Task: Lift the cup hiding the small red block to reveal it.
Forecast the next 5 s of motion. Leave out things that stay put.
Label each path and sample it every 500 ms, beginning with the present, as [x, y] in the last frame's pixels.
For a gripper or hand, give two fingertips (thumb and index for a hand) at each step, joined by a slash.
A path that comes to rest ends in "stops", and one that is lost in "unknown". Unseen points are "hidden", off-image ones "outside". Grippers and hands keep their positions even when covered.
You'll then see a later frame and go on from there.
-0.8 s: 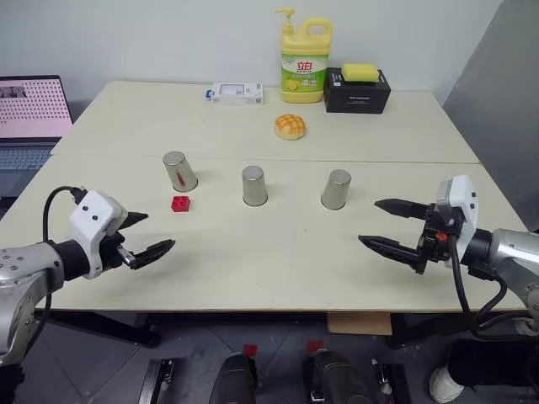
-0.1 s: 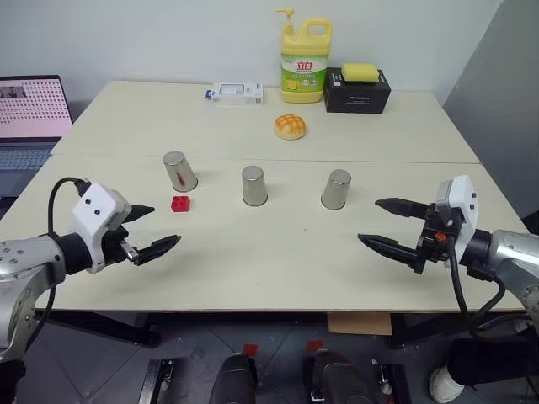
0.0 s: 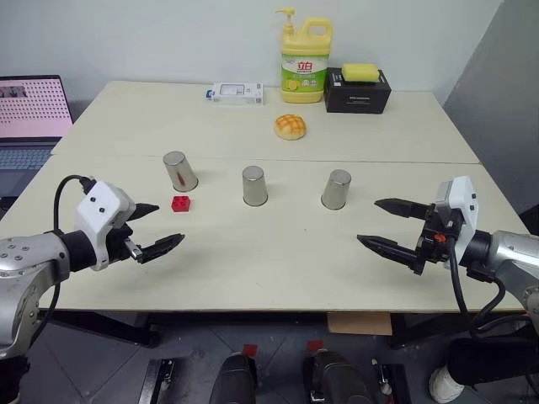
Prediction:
small red block: [180, 204] [180, 204] [180, 204] hidden hidden hidden hidden hidden hidden hidden [246, 197]
steel cup: [180, 172] [180, 172] [180, 172] [212, 169] [239, 175] [252, 186] [252, 186] [252, 186] [257, 186] [275, 187] [290, 189]
steel cup: [254, 186] [254, 186] [254, 186] [213, 188] [178, 187] [163, 183] [165, 183] [163, 183] [162, 184] [159, 185] [157, 185]
left gripper: [159, 207]/[184, 235] [164, 205]/[189, 234] [164, 208]/[188, 236] [166, 208]/[189, 236] [170, 206]/[193, 234] [171, 201]/[195, 230] [167, 200]/[190, 229] [170, 201]/[193, 231] [175, 200]/[196, 231] [183, 196]/[203, 227] [189, 193]/[209, 224]
right gripper: [374, 203]/[356, 237] [380, 198]/[360, 231] [376, 196]/[356, 230] [376, 199]/[357, 232] [367, 200]/[349, 234] [320, 182]/[301, 213] [264, 158]/[242, 181] [255, 164]/[238, 186] [258, 168]/[246, 187] [279, 171]/[264, 187] [296, 171]/[277, 186]
hand on the left: outside outside outside outside [203, 154]/[180, 164] [212, 109]/[190, 120] outside outside outside outside outside
hand on the right: outside [509, 158]/[499, 147] [181, 179]/[173, 152] [217, 175]/[208, 151] [259, 158]/[252, 148] [382, 145]/[373, 151] outside outside outside outside outside

